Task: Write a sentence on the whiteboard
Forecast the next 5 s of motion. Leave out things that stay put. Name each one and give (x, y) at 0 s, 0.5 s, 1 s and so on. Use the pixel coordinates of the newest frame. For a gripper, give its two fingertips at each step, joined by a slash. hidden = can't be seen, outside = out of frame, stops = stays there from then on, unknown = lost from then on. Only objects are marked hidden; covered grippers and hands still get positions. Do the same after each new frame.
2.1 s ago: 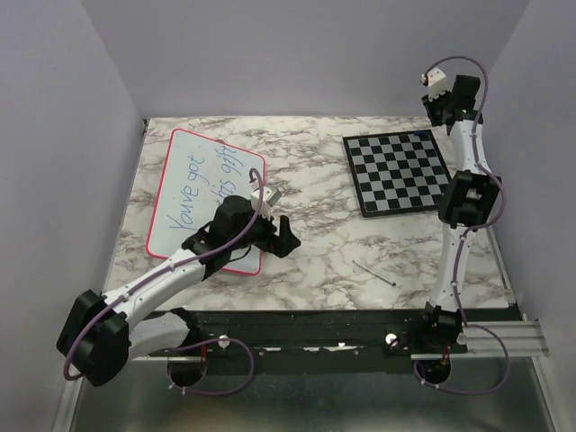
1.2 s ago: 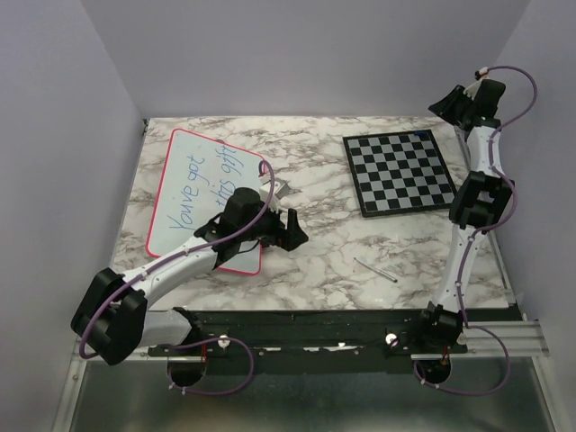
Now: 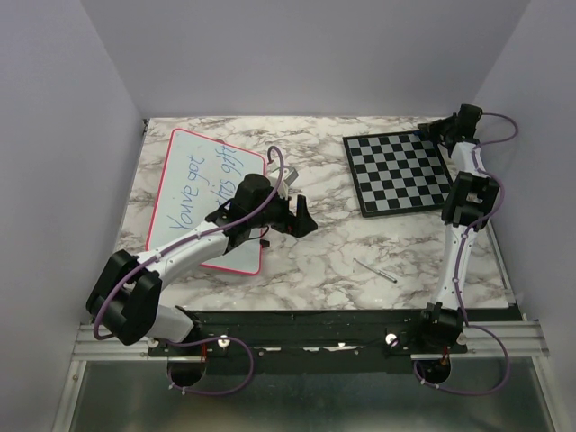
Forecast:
blue marker cap: (420, 136) (423, 142) (425, 149) (428, 154) (429, 155) (429, 155) (429, 155) (429, 155) (428, 158) (423, 175) (421, 190)
robot's left gripper: (296, 216)/(317, 225) (296, 217)/(317, 225) (295, 216)/(315, 225) (291, 222)/(311, 232) (287, 226)/(307, 237) (287, 228)/(306, 239) (285, 228)/(304, 240) (283, 228)/(303, 241) (280, 227)/(301, 240) (279, 229)/(298, 242) (277, 230)/(296, 243)
robot's right gripper: (419, 127)/(419, 127) (419, 132)/(419, 132) (421, 140)/(421, 140) (427, 157)/(427, 157) (439, 135)/(442, 142) (439, 133)/(448, 143) (429, 144)/(437, 153) (428, 150)/(435, 156) (428, 153)/(432, 157) (423, 171)/(426, 172) (419, 187)/(423, 187)

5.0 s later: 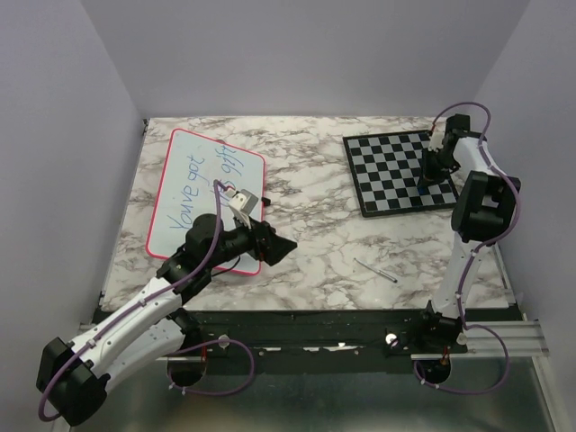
white marker pen: (375, 270) (375, 270) (375, 270) (375, 270) (375, 270) (370, 280) (332, 283) (314, 283) (315, 285) (315, 284) (317, 275)
blue marker cap: (421, 190) (421, 190) (420, 192) (412, 200) (406, 198) (403, 198) (403, 198) (403, 198) (403, 198) (403, 199) (399, 218)
robot's left gripper: (277, 230)/(296, 243) (278, 231)/(296, 243) (287, 236)/(304, 244) (333, 258)/(358, 256) (352, 274)/(373, 268) (357, 277)/(370, 273) (325, 279)/(332, 280) (307, 272)/(319, 277) (314, 281)/(320, 283) (312, 289)/(312, 289) (314, 276)/(314, 276)
robot's right gripper: (419, 187)/(423, 187) (418, 190)/(425, 189) (420, 190)/(420, 190) (411, 201)/(411, 201) (405, 197)/(405, 197) (402, 199)/(402, 199) (401, 199)/(401, 199) (402, 199)/(402, 199) (402, 197)/(402, 197) (401, 198)/(401, 198) (399, 213)/(399, 213)

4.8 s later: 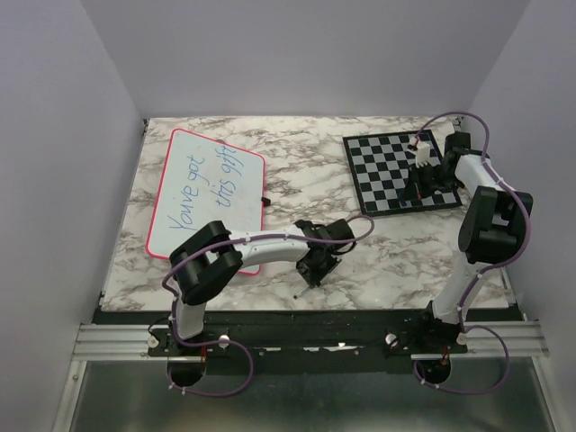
white marker pen: (315, 283) (318, 272) hidden hidden hidden hidden hidden hidden hidden hidden hidden
blue marker cap: (402, 200) (398, 226) hidden hidden hidden hidden hidden hidden hidden hidden hidden
robot's left gripper: (312, 285)/(312, 285) (316, 270)/(316, 270) (319, 258)/(319, 258) (326, 251)/(326, 251) stops
robot's right gripper: (401, 199)/(402, 199) (393, 235)/(393, 235) (374, 247)/(374, 247) (359, 253)/(359, 252) (355, 250)/(355, 250) (354, 252)/(354, 252) (353, 253)/(353, 253) stops

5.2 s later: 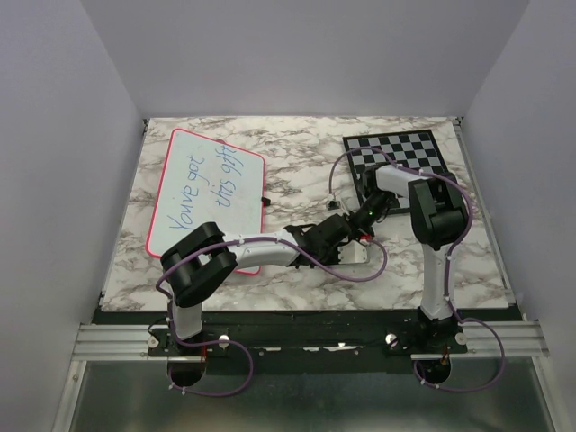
robot's left gripper: (324, 254)/(324, 254) (327, 253)/(327, 253) (332, 253)/(332, 253) (334, 253)/(334, 253) (334, 234)/(334, 263) (321, 236)/(322, 262) (319, 252)/(319, 254) (325, 252)/(325, 253) (331, 251)/(331, 253) (327, 232)/(334, 259) (297, 197)/(320, 221)
robot's right gripper: (350, 258)/(350, 258) (348, 258)/(348, 258) (348, 256)/(348, 256) (350, 256)/(350, 256) (344, 256)/(344, 256) (343, 257)/(343, 257) (342, 255)/(342, 255) (345, 253)/(345, 253) (351, 253)/(351, 253) (345, 256)/(345, 255) (354, 235)/(359, 221)

